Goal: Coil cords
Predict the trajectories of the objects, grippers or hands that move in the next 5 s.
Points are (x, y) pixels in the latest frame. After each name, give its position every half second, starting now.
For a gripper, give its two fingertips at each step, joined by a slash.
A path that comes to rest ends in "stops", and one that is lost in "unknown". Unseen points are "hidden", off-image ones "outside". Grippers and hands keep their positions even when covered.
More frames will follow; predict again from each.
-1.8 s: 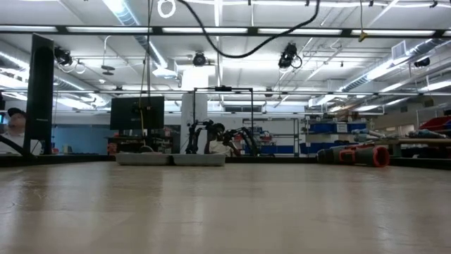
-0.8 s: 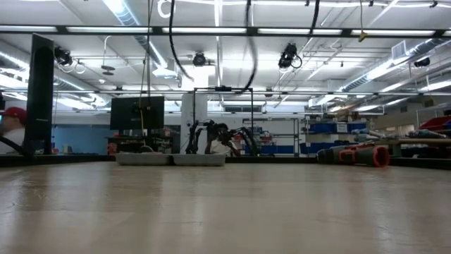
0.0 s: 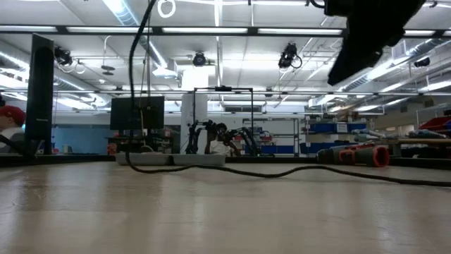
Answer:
black cord: (208, 167) (203, 165) (200, 161) (210, 164) (203, 164) (201, 165) (201, 165) (201, 165) (201, 165) (201, 164) (208, 161)
black spool: hidden hidden (234, 2) (219, 8) (217, 0) hidden hidden hidden hidden hidden (217, 0)
robot's right gripper: (330, 77)/(329, 82) (289, 61)/(287, 70) (270, 88)/(270, 95) (235, 57)/(239, 64) (230, 58)/(232, 65) (224, 45)/(227, 55) (202, 54)/(206, 64) (200, 45)/(203, 58) (198, 44)/(201, 55) (197, 55)/(198, 58) (212, 31)/(212, 31)

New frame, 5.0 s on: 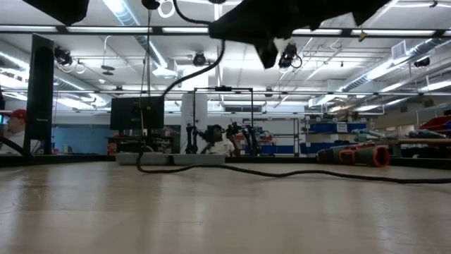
black cord: (208, 161) (240, 151) (271, 123) (257, 124) (243, 126) (232, 110) (231, 100) (244, 99) (258, 98) (258, 100) (253, 111)
black spool: (217, 0) (214, 20) hidden hidden (194, 51) (212, 19) (222, 5) (220, 18) (219, 31) (218, 47) (212, 77)
robot's left gripper: outside (206, 11)/(206, 11) outside (202, 8)/(202, 8) (190, 40)/(190, 40) outside outside outside (212, 17)/(212, 17) (218, 22)/(218, 22) (208, 68)/(208, 68)
robot's right gripper: (212, 31)/(212, 31) outside (299, 57)/(299, 57) outside outside (297, 14)/(297, 14) (254, 36)/(254, 36) (273, 69)/(273, 69) (302, 31)/(302, 31) (308, 16)/(308, 16) outside

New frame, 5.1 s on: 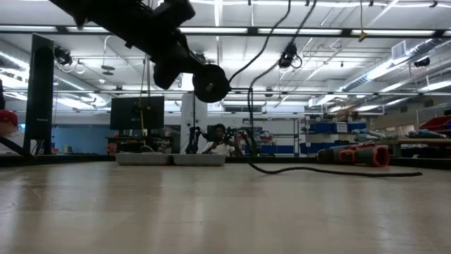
black cord: (252, 113) (208, 131) (197, 135) (202, 133) (204, 139) (208, 142) (216, 136) (224, 131) (262, 134) (331, 145) (345, 129)
black spool: (211, 83) (218, 68) (217, 69) (219, 65) (242, 50) (268, 38) hidden hidden hidden hidden hidden
robot's left gripper: (207, 72)/(207, 72) (214, 57)/(214, 57) (212, 60)/(212, 60) (209, 62)/(209, 62) (238, 34)/(238, 34) (269, 11)/(269, 11) outside outside outside outside outside
robot's right gripper: outside outside outside outside outside outside outside outside (290, 68)/(290, 68) (331, 98)/(331, 98) (352, 73)/(352, 73)

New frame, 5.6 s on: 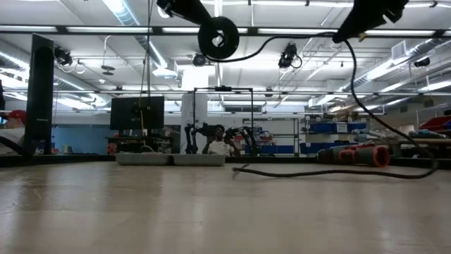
black cord: (363, 109) (345, 95) (352, 92) (350, 94) (349, 97) (350, 111) (354, 128) (355, 114) (330, 88) (326, 90) (333, 99)
black spool: (218, 38) (211, 73) (243, 54) (258, 30) (270, 9) (271, 1) (260, 10) (249, 33) (249, 35) (252, 25) (260, 11)
robot's left gripper: (214, 29)/(214, 29) (211, 62)/(211, 62) (239, 41)/(239, 41) (252, 17)/(252, 17) outside outside (251, 3)/(251, 3) (241, 25)/(241, 25) (240, 29)/(240, 29) (244, 18)/(244, 18) outside
robot's right gripper: (334, 39)/(335, 40) (316, 8)/(316, 8) outside outside (260, 0)/(260, 0) (280, 34)/(280, 34) (320, 66)/(321, 66) (334, 50)/(334, 50) outside outside (254, 22)/(254, 22)

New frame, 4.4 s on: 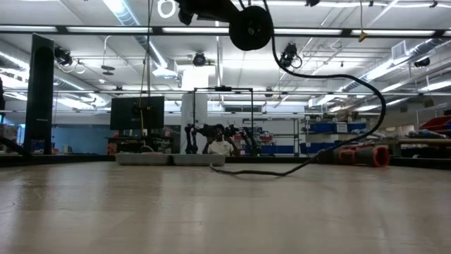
black cord: (324, 88) (331, 97) (338, 106) (340, 112) (337, 127) (335, 134) (335, 138) (333, 127) (329, 101) (319, 97) (309, 99)
black spool: (251, 28) (258, 14) (266, 0) (268, 1) (268, 0) (270, 0) (270, 0) (258, 21) (245, 41) (243, 39) (245, 30)
robot's left gripper: (243, 20)/(243, 20) outside outside outside outside outside outside (244, 21)/(244, 21) (238, 31)/(238, 31) (231, 36)/(231, 36) (239, 19)/(239, 19)
robot's right gripper: outside (246, 15)/(246, 15) (274, 24)/(274, 24) (288, 30)/(289, 31) (292, 69)/(293, 69) (299, 94)/(300, 94) (302, 101)/(303, 101) (310, 91)/(311, 91) (289, 38)/(290, 38) (264, 12)/(264, 12) (241, 7)/(241, 7)

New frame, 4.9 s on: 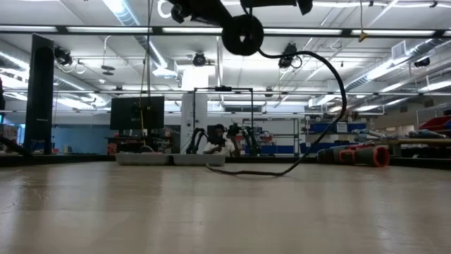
black cord: (310, 99) (307, 99) (314, 102) (303, 113) (312, 106) (323, 99) (326, 97) (329, 96) (331, 95) (330, 100) (328, 105)
black spool: (242, 35) (256, 8) (262, 2) (262, 0) (263, 0) (263, 0) (263, 0) (263, 0) (262, 0) (261, 8) (260, 15)
robot's left gripper: (236, 26)/(236, 26) outside outside outside outside outside outside outside outside outside (251, 5)/(251, 5)
robot's right gripper: (244, 3)/(244, 3) (238, 8)/(238, 8) (256, 27)/(257, 28) (275, 58)/(276, 58) (286, 66)/(287, 66) (297, 74)/(297, 75) (303, 77)/(304, 77) (308, 78)/(309, 78) (317, 82)/(317, 83) (319, 86)/(319, 86) (334, 95)/(334, 95)

